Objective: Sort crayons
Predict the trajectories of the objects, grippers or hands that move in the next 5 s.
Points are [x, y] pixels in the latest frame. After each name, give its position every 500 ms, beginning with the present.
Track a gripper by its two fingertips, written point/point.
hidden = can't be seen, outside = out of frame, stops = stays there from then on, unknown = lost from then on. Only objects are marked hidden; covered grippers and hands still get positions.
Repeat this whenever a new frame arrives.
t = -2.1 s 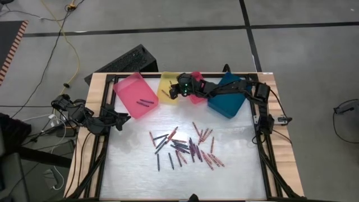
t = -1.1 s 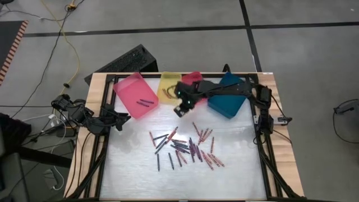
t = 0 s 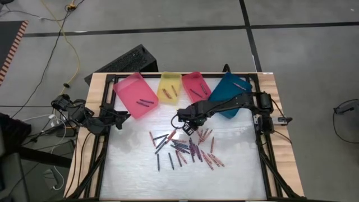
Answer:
red crayon: [196, 129] [196, 129] [195, 128] [193, 127] [192, 126] hidden [167, 83] [168, 86] [168, 88] hidden [168, 92]
robot's right gripper: [194, 127]/[198, 123] [195, 131]/[199, 128] [194, 133]/[198, 129] [197, 130]/[198, 129] [191, 128]/[191, 128] [168, 98]/[168, 98] [168, 83]/[168, 83] [169, 88]/[169, 88] [168, 89]/[169, 88] [161, 95]/[161, 94] [165, 126]/[164, 125]

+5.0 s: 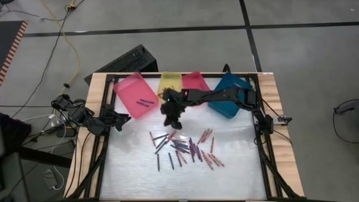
red crayon: [173, 133] [173, 133] [173, 133] [173, 133] [173, 133] [173, 133] [173, 133] [171, 132] [169, 130] [169, 126] [170, 114]
robot's right gripper: [165, 126]/[164, 125] [171, 128]/[170, 126] [176, 132]/[173, 127] [177, 131]/[174, 126] [177, 131]/[174, 126] [177, 129]/[175, 126] [179, 131]/[177, 128] [177, 128]/[177, 128] [177, 127]/[177, 127] [176, 124]/[176, 124] [176, 114]/[176, 114]

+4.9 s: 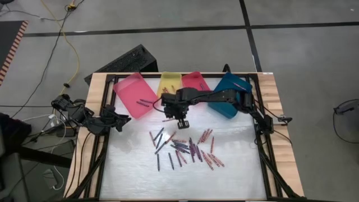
red crayon: [169, 120] [171, 93] [172, 87] [173, 90] stops
robot's left gripper: [129, 117]/[131, 119] [129, 116]/[131, 118] [129, 114]/[131, 116] [129, 115]/[131, 116] [129, 115]/[131, 117] [129, 116]/[131, 118] [130, 121]/[131, 123] [130, 128]/[130, 131] [129, 133]/[127, 135] [130, 123]/[127, 124] [130, 116]/[129, 117]
robot's right gripper: [177, 117]/[177, 117] [173, 92]/[173, 92] [172, 87]/[172, 87] [173, 87]/[173, 87] [168, 84]/[170, 82] [164, 78]/[166, 76] [170, 82]/[171, 79] [173, 103]/[173, 99] [177, 119]/[176, 115] [172, 140]/[170, 136] [178, 145]/[176, 142]

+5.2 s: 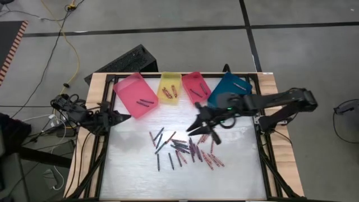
robot's right gripper: [189, 136]/[188, 132] [205, 127]/[204, 124] [206, 124]/[205, 121] [201, 130]/[200, 128] [221, 111]/[220, 108] [221, 108]/[220, 105] [212, 111]/[212, 108] [208, 131]/[209, 129] [204, 137]/[204, 134] [203, 137]/[202, 132] [201, 138]/[199, 133]

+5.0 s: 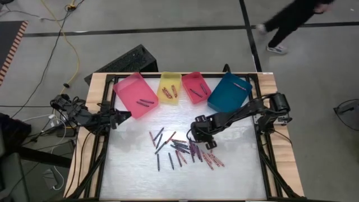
red crayon: [201, 137] [197, 137] [188, 128] [175, 103] [170, 81] [167, 77] [166, 81] [168, 81] [169, 81] stops
robot's right gripper: [201, 138]/[199, 133] [202, 136]/[201, 134] [189, 131]/[189, 130] [174, 102]/[174, 101] [173, 78]/[173, 78] [168, 78]/[168, 78] [167, 82]/[167, 82] [170, 83]/[170, 83] [170, 84]/[170, 84] [170, 87]/[170, 87] [169, 89]/[169, 89]

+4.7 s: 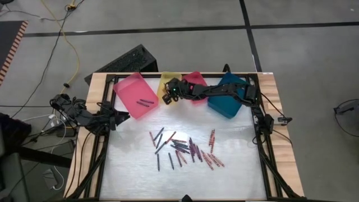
red crayon: [211, 137] [211, 137] [211, 137] [211, 137] [211, 137] [211, 137] [211, 137] [208, 137] [202, 136] [195, 135] [191, 135]
red crayon: [213, 137] [213, 137] [213, 137] [213, 137] [213, 137] [213, 137] hidden hidden hidden [196, 135] [195, 134]
robot's right gripper: [169, 89]/[169, 89] [168, 90]/[169, 89] [165, 90]/[167, 88] [187, 106]/[189, 104] [203, 130]/[206, 127] [229, 135]/[232, 135] [219, 145]/[222, 144] [212, 148]/[215, 147] [211, 149]/[214, 148] [212, 149]/[212, 149] [207, 147]/[207, 147]

